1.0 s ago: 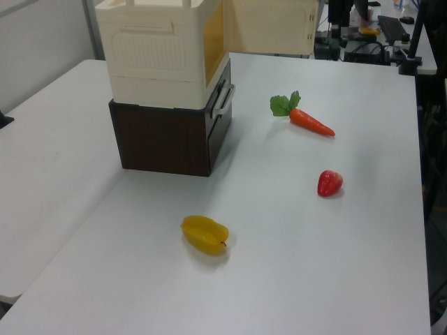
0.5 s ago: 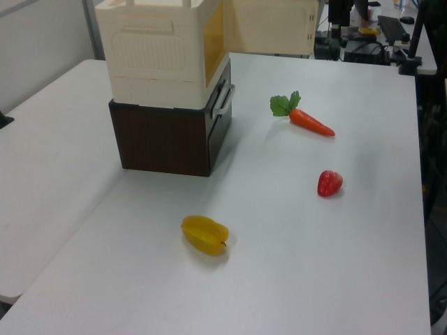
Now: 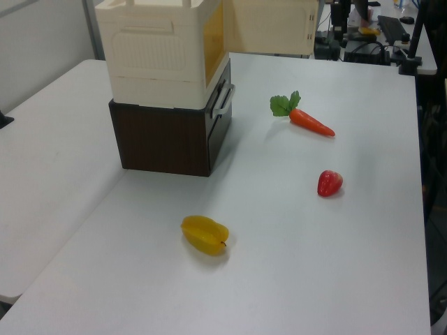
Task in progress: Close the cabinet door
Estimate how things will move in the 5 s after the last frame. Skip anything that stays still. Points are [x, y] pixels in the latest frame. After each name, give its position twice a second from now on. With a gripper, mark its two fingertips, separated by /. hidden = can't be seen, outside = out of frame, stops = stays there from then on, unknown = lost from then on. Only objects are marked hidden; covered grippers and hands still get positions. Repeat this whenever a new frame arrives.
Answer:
cream cabinet door: [271, 24] [271, 24] [271, 24] [271, 25] [269, 29] [260, 34] [245, 39] [224, 42] [218, 43] stops
black robot gripper: [337, 40]/[339, 38] [345, 35]/[346, 32] [333, 30]/[334, 28] [314, 29]/[315, 27] [304, 35]/[305, 33] [282, 45]/[283, 42] [253, 53]/[255, 51] [223, 61]/[224, 59] [213, 60]/[215, 58] [238, 60]/[239, 58] [286, 55]/[288, 53]

